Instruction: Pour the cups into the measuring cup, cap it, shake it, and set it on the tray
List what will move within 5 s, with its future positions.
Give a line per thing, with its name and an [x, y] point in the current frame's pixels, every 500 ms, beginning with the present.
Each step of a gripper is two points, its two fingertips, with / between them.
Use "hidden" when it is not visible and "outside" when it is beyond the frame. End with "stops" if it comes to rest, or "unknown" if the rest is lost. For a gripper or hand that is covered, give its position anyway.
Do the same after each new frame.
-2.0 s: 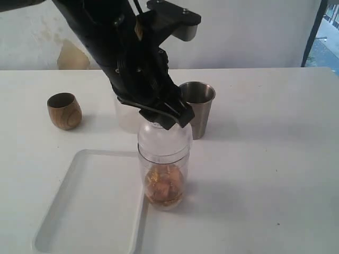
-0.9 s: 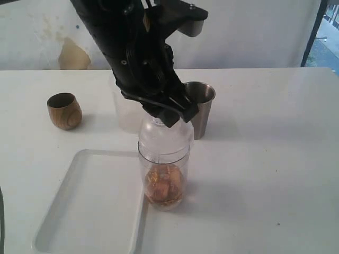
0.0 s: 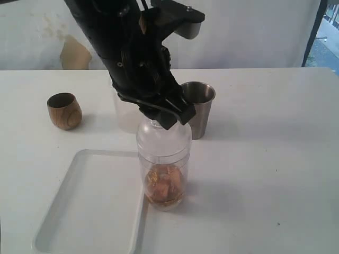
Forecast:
clear domed shaker lid: [164, 132] [164, 132] [164, 132] [164, 132] [160, 125] [162, 124] [164, 134] [164, 136] stops
robot's left gripper: [157, 106]/[176, 123] [157, 106]/[176, 123] [157, 106]/[176, 123] [157, 106]/[176, 123] [154, 103]/[172, 120] [154, 97]/[173, 115] [159, 109]/[177, 126] [158, 109]/[175, 127] [161, 115]/[178, 133] [160, 115]/[178, 133] [157, 108]/[180, 131]

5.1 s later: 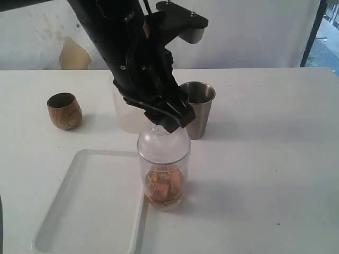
clear domed shaker lid: [164, 138] [164, 138] [164, 138] [162, 142] [164, 141] [166, 139] [169, 133] [169, 130] stops
clear shaker measuring cup: [164, 173] [164, 173] [164, 173] [163, 174] [164, 174] [166, 172] [169, 167] stops
robot's left gripper: [157, 104]/[180, 127] [167, 93]/[168, 93] [175, 118]/[175, 118] [171, 127]/[171, 127] [174, 125]/[174, 125] [176, 125]/[176, 125] [173, 104]/[185, 118] [135, 47]/[163, 70] [122, 96]/[165, 145] [130, 143]/[169, 184] [152, 144]/[190, 181]

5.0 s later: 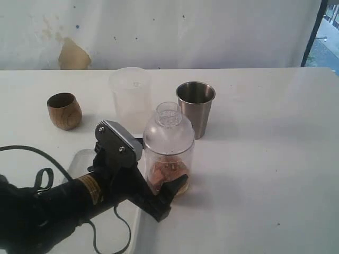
clear domed shaker lid: [169, 130] [172, 129] [176, 126] [180, 121] [179, 96] [164, 71] [155, 63] hidden [85, 16] [99, 23] [111, 30]
clear shaker measuring cup: [169, 164] [172, 162] [175, 160] [178, 155] [176, 134] [165, 117] [155, 110] [82, 24] [77, 54] [82, 51] [86, 49]
robot's left gripper: [152, 144]/[190, 181] [168, 136]/[207, 170] [173, 134]/[211, 167] [178, 134]/[211, 161] [188, 96]/[225, 132] [165, 92]/[204, 118] [147, 84]/[187, 106] outside [72, 25]/[107, 48] [89, 22]/[118, 50] [92, 20]/[115, 53]

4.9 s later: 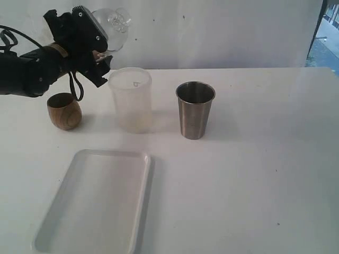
clear domed shaker lid: [110, 29] [114, 33] [100, 35] [103, 40] [104, 43] [103, 42] [104, 37] [106, 33] [108, 29] [115, 28] [119, 29]
clear shaker measuring cup: [86, 49] [85, 44] [73, 36] [68, 32] [65, 28] [65, 21] [69, 13] [76, 10] [83, 7] [91, 5] [96, 5]
robot's left gripper: [92, 20]/[115, 52] [93, 16]/[111, 52] [79, 16]/[94, 52] [89, 19]/[96, 55] [90, 9]/[88, 44] [95, 4]/[87, 37] outside/[81, 22] outside/[82, 14] outside/[86, 9] outside/[93, 4] outside/[99, 3]

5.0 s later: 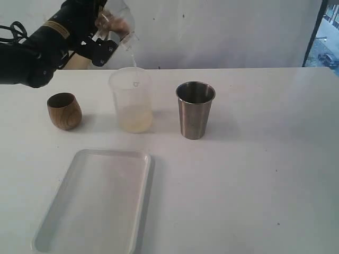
clear domed shaker lid: [119, 29] [120, 31] [120, 32] [120, 32] [120, 32] hidden hidden hidden hidden [63, 65] [79, 102]
clear shaker measuring cup: [96, 5] [97, 6] [97, 6] [97, 6] [97, 6] [83, 6] [68, 6] [61, 21] [65, 62] [74, 120] [86, 148]
robot's left gripper: outside/[99, 3] outside/[101, 4] outside/[102, 6] outside/[102, 6] outside/[102, 6] outside/[92, 10] outside outside [42, 26]/[83, 23] [70, 105]/[110, 118] [80, 121]/[118, 137]

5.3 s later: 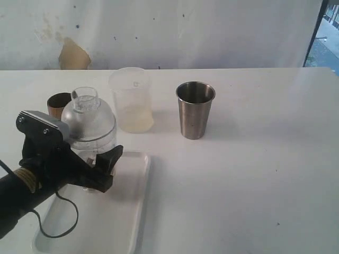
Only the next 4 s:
clear domed shaker lid: [88, 115] [88, 116] [86, 122] [78, 127] stops
clear shaker measuring cup: [93, 155] [93, 156] [91, 160] [85, 164] stops
robot's left gripper: [89, 130]/[124, 147] [91, 134]/[126, 150] [87, 135]/[128, 155] [66, 140]/[110, 163] [44, 148]/[91, 174] [9, 119]/[65, 142] outside outside outside

